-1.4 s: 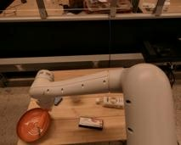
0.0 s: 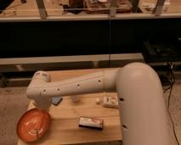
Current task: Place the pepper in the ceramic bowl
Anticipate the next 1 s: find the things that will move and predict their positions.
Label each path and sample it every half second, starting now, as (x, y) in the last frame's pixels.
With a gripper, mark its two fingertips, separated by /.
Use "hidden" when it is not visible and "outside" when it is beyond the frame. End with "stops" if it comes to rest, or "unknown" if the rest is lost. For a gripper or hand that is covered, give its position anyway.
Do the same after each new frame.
robot's right gripper: (48, 114)/(37, 112) (51, 114)/(34, 111) (52, 114)/(32, 111)

